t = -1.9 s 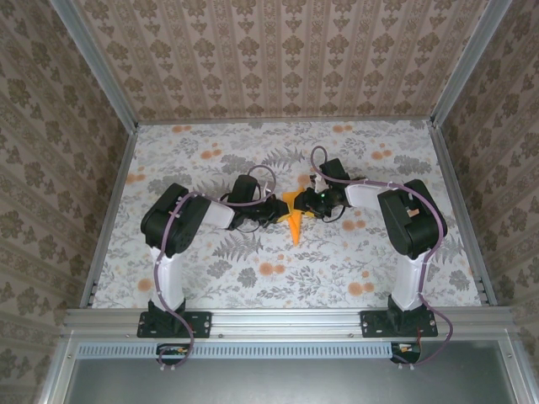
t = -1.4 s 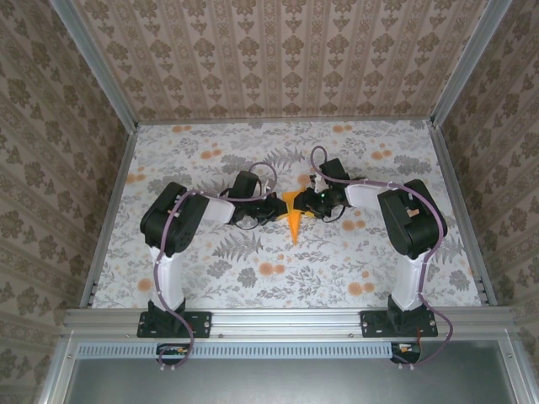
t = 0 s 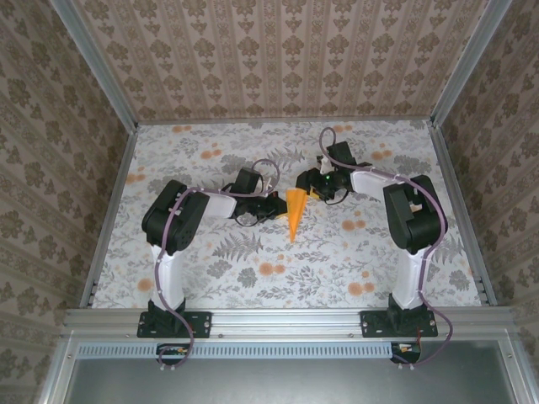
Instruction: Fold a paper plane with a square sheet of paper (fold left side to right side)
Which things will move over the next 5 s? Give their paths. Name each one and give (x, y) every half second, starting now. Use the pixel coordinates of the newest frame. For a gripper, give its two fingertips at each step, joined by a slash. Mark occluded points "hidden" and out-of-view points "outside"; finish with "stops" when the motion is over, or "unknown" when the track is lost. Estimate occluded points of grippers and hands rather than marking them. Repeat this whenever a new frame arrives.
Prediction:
robot's right gripper: (297, 187)/(307, 193) (296, 191)/(306, 197) (295, 193)/(306, 198) (295, 193)/(306, 199) (295, 193)/(306, 199) (294, 193)/(306, 199) (294, 193)/(306, 199) (301, 185)/(310, 190) (294, 194)/(299, 196) (295, 197)/(300, 199) (296, 200)/(301, 202)

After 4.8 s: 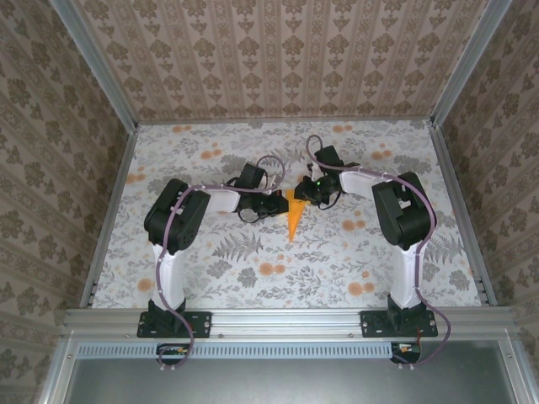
robot's left gripper: (289, 211)/(289, 211) (285, 211)/(288, 210) (288, 208)/(291, 207) (295, 222)/(298, 220) (291, 229)/(295, 228) stops
robot's right gripper: (296, 198)/(300, 200) (297, 201)/(302, 203) (298, 201)/(302, 202) (298, 201)/(302, 203) (298, 201)/(302, 202) (299, 200)/(302, 201) (302, 199)/(304, 200) (296, 206)/(299, 207) (298, 205)/(300, 206) (302, 197)/(304, 198) (312, 181)/(314, 182)

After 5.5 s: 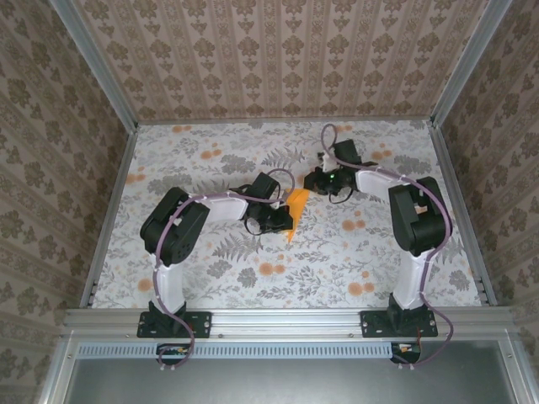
robot's left gripper: (291, 229)/(291, 229) (286, 229)/(289, 228) (297, 226)/(300, 226) (292, 228)/(295, 228) (288, 232)/(291, 231) (288, 232)/(289, 232) (288, 232)/(289, 232) (286, 230)/(289, 230) (292, 230)/(294, 230) (291, 235)/(292, 235) (288, 241)/(289, 240)
robot's right gripper: (303, 187)/(305, 187) (296, 200)/(298, 201) (296, 200)/(298, 201) (296, 200)/(298, 201) (296, 200)/(298, 201) (299, 198)/(300, 198) (293, 218)/(293, 218) stops

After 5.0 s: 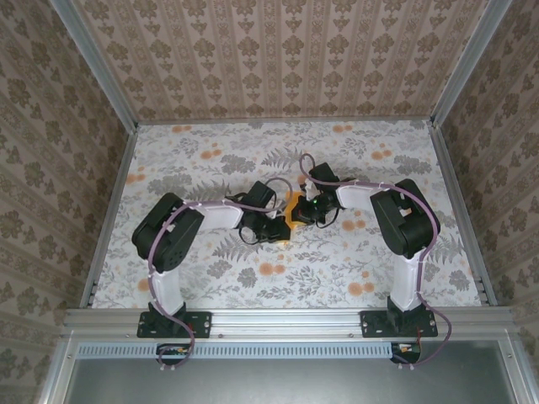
orange paper: (293, 211) (292, 210) (292, 209) (289, 206) (284, 201) (300, 217) (299, 218) (299, 219) (298, 213) (296, 202) (295, 196)
robot's left gripper: (287, 241)/(289, 240) (282, 248)/(284, 248) (254, 205)/(262, 202) (239, 202)/(249, 200) (233, 201)/(243, 198) (228, 200)/(243, 196) (222, 195)/(238, 189) (219, 194)/(236, 188) (216, 194)/(237, 187) (211, 198)/(236, 192) (209, 199)/(234, 192)
robot's right gripper: (293, 221)/(293, 221) (291, 218)/(293, 219) (294, 187)/(311, 190) (296, 218)/(305, 219) (291, 210)/(291, 210) (308, 222)/(321, 224) (299, 232)/(312, 232) (296, 233)/(306, 232) (293, 221)/(293, 221) (296, 207)/(297, 207) (294, 211)/(301, 210)

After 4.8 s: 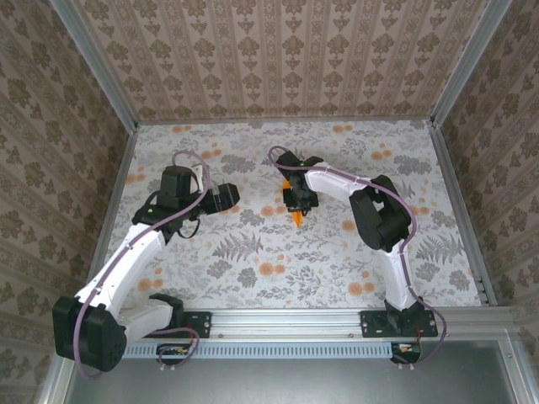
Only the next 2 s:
robot's left gripper: (210, 200)/(235, 193) (202, 197)/(226, 187) (155, 193)/(180, 179) (151, 206)/(180, 201) (163, 198)/(191, 197)
robot's right gripper: (295, 210)/(300, 210) (294, 206)/(304, 205) (336, 185)/(369, 186) (368, 192)/(399, 196) (359, 190)/(388, 190)

